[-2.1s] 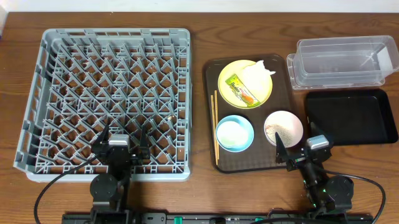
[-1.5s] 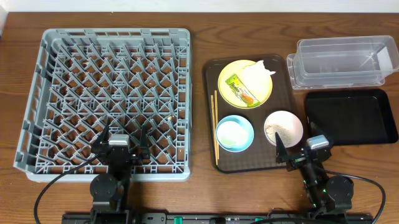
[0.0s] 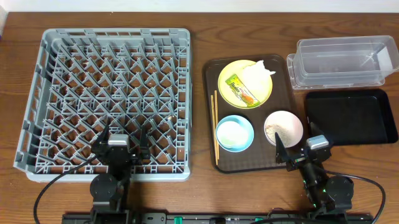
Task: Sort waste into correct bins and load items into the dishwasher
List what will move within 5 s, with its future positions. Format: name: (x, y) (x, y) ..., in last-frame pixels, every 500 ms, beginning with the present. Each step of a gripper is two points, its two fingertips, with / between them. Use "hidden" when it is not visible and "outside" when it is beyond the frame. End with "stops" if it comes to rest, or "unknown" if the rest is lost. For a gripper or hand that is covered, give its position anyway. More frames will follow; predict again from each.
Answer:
crumpled white napkin: (257, 73) (257, 73) (257, 73) (257, 73) (257, 73) (257, 73) (257, 73) hidden (259, 65) (294, 50) (322, 51)
left gripper: (107, 126)/(144, 126) (120, 124)/(154, 129) (142, 122)/(166, 130) (168, 120)/(173, 121) (178, 116)/(178, 119) (165, 116)/(165, 119) (152, 115)/(152, 119) (147, 115)/(147, 119) stops
right gripper: (276, 133)/(312, 123) (272, 137)/(307, 123) (271, 136)/(300, 124) (275, 122)/(287, 126) (272, 112)/(275, 117) (263, 91)/(265, 102) (254, 71)/(254, 87) (249, 70)/(249, 83) (255, 66)/(256, 71) (289, 52)/(289, 57) (311, 47)/(311, 55)

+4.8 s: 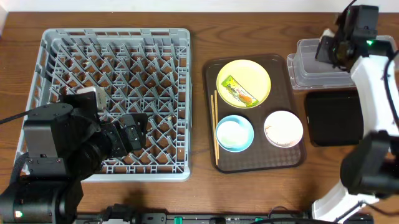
crumpled white napkin: (331, 40) (312, 65) (312, 65) (312, 65) hidden hidden (312, 65) stops
green and yellow snack wrapper: (240, 91) (240, 91) (240, 91) (241, 92) (290, 58) (308, 58) (319, 57) (319, 56) (317, 63) (316, 70) (317, 70)
right gripper: (323, 44)/(323, 49) (298, 51)/(298, 62) (240, 76)/(231, 88) (242, 89)/(236, 95) (291, 55)/(291, 60) (306, 53)/(306, 57) (316, 51)/(316, 56) (320, 50)/(320, 55) (318, 56)/(318, 62) (309, 72)/(309, 80) (293, 96)/(292, 108)

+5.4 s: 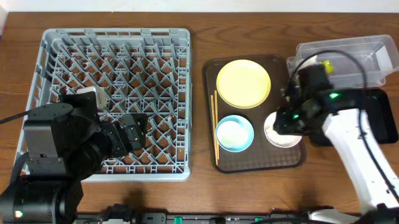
pale pink bowl: (284, 129) (284, 129) (289, 128) (319, 123) (326, 114) (338, 108) (343, 106) (338, 110) (328, 110) (317, 110) (294, 116)
leftover rice: (280, 133) (280, 133) (287, 132) (320, 129) hidden hidden (344, 128) stops
right gripper: (281, 115)/(279, 131) (264, 128)/(274, 128) (272, 128)/(276, 127) (309, 115)/(311, 119) (325, 108)/(328, 112) (339, 103)/(341, 108) (345, 102)/(347, 106) (339, 105)/(341, 109) (326, 106)/(328, 109) (313, 106)/(315, 110) (282, 116)/(286, 118)

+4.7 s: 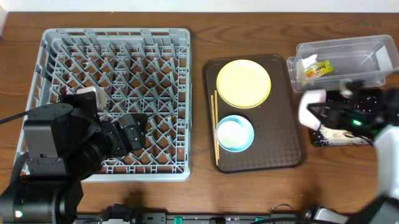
pale pink bowl: (313, 110) (282, 120) (281, 128) stops
white cup: (232, 134) (232, 134) (232, 134) (232, 134) (234, 135) (235, 136) (237, 122) (252, 96) (235, 105) (223, 109) (220, 109)
left gripper: (147, 115)/(147, 119) (147, 115)/(147, 119) (147, 115)/(147, 119) (147, 112)/(147, 116) (148, 115)/(148, 120) (149, 119)/(149, 123) (150, 120)/(150, 124) (190, 96)/(188, 99) (209, 116)/(206, 118) (216, 112)/(213, 114) (221, 114)/(217, 115)
right gripper: (307, 106)/(310, 110) (266, 122)/(269, 123) (258, 128)/(267, 127) (289, 116)/(290, 135) (273, 123)/(275, 134) (257, 129)/(260, 133) (247, 116)/(251, 117) (266, 93)/(267, 96) (253, 93)/(255, 97) (238, 96)/(240, 99) (230, 93)/(233, 99)

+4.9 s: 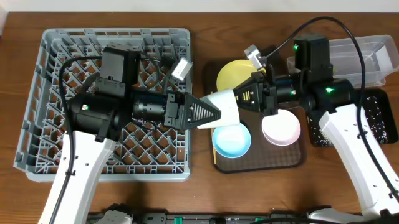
white cup: (219, 110) (223, 106) (211, 109) (156, 137) (153, 152) (153, 154) stops
left gripper: (221, 114)/(217, 114) (221, 116)/(218, 115) (214, 116)/(212, 115) (161, 124)/(158, 147) (159, 142)/(155, 162) (158, 133)/(156, 152) (158, 125)/(157, 143) (154, 123)/(154, 139) (146, 132)/(146, 144) (142, 135)/(143, 146) (142, 135)/(143, 146)
right gripper: (230, 94)/(233, 98) (229, 89)/(234, 102) (252, 79)/(257, 83) (276, 102)/(280, 106) (279, 103)/(282, 107) (273, 107)/(275, 115) (267, 110)/(269, 123) (264, 114)/(265, 130) (265, 118)/(268, 135) (276, 133)/(286, 144) (293, 135)/(313, 141)

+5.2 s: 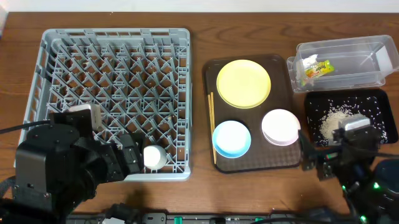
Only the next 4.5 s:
left gripper: (142, 135)/(143, 146) (142, 135)/(143, 146) (142, 135)/(143, 146) (142, 135)/(143, 146) (142, 135)/(143, 146) (174, 117)/(171, 133) (214, 119)/(211, 132) (222, 124)/(220, 136) (222, 128)/(220, 141) (223, 131)/(220, 146)
right gripper: (299, 131)/(324, 136) (281, 138)/(315, 130) (277, 135)/(314, 125) (279, 131)/(316, 123) stops

